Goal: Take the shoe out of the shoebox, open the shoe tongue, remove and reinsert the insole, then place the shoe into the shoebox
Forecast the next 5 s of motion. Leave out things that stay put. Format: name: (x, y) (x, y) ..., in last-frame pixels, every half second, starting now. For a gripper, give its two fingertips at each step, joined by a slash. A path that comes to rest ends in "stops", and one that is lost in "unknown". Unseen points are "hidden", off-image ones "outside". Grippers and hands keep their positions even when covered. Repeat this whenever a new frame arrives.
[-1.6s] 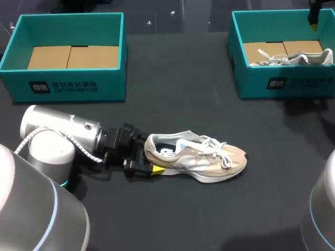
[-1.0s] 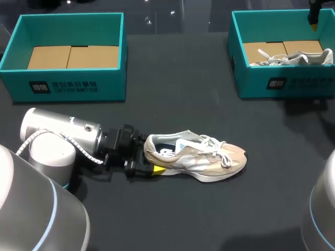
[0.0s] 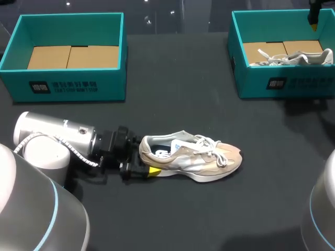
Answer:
robot's right gripper: (315, 30)/outside (314, 30)/outside (288, 34)/(320, 30) (262, 52)/(296, 50) (262, 53)/(296, 50) (233, 82)/(266, 77) (225, 86)/(259, 82) (189, 115)/(223, 112) (182, 118)/(215, 113) (165, 129)/(197, 124) (166, 136)/(196, 130)

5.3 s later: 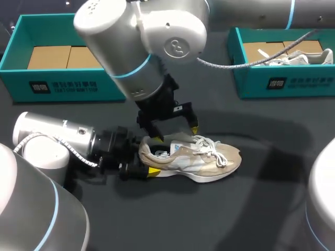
robot's right gripper: (163, 141)/(192, 134) (163, 145)/(190, 136) (166, 146)/(192, 136) (169, 150)/(194, 139) (177, 151)/(202, 141) (180, 149)/(206, 139) (180, 149)/(198, 142) (186, 143)/(194, 140) (199, 140)/(200, 139) (205, 140)/(206, 140) (220, 143)/(220, 142)

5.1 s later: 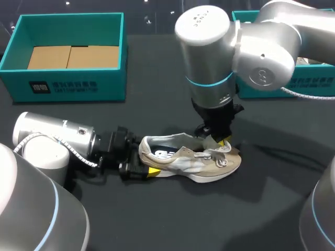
robot's right gripper: (222, 145)/(222, 144) (227, 153)/(237, 147) (226, 144)/(238, 138) (210, 124)/(219, 117) (179, 114)/(179, 114) (174, 115)/(174, 115) (163, 133)/(163, 133) (162, 138)/(162, 138) (159, 146)/(159, 146) (161, 148)/(161, 148) (168, 152)/(168, 152)

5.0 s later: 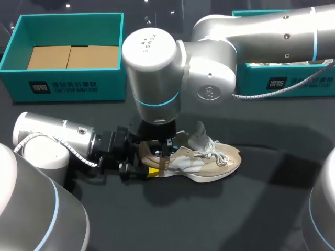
black insole with white logo: (191, 159) (191, 159) (191, 159) (191, 160) (190, 159) (189, 157) (187, 155) (178, 153) (170, 151) (167, 149) (166, 148)
robot's right gripper: (168, 152)/(168, 152) (179, 154)/(179, 150) (186, 162)/(186, 153) (185, 166)/(185, 160) (182, 166)/(182, 164) (187, 158)/(187, 157) (187, 152)/(187, 150) (179, 149)/(178, 147) (166, 146)/(165, 145) (166, 145)/(163, 137) (166, 143)/(164, 136)

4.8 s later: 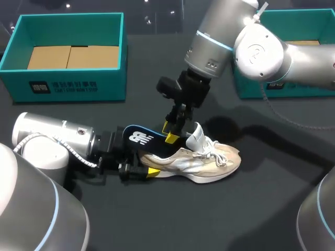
black insole with white logo: (166, 148) (166, 148) (165, 148) (164, 144) (158, 129) (153, 113) (153, 107) (164, 86) (184, 74) (206, 77) (231, 91)
robot's right gripper: (168, 144)/(165, 136) (164, 145)/(163, 138) (159, 148)/(158, 142) (152, 147)/(152, 146) (148, 143)/(148, 143) (131, 116)/(131, 115) (145, 108)/(144, 108) (146, 75)/(145, 74) (185, 70)/(185, 69) (195, 71)/(195, 70) (224, 81)/(223, 80)

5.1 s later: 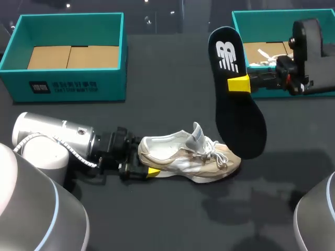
black insole with white logo: (237, 96) (239, 100) (241, 99) (240, 102) (235, 105) stops
robot's left gripper: (161, 150)/(159, 172) (161, 150)/(159, 172) (161, 150)/(159, 172) (161, 150)/(159, 172) (161, 150)/(159, 172) (157, 150)/(155, 173) (144, 149)/(142, 171) (140, 146)/(136, 170) (136, 145)/(134, 168) (138, 140)/(136, 164) (146, 132)/(143, 156)
robot's right gripper: (227, 86)/(227, 85) (230, 91)/(229, 90) (231, 90)/(231, 89) (236, 96)/(236, 95) (227, 96)/(227, 95) stops

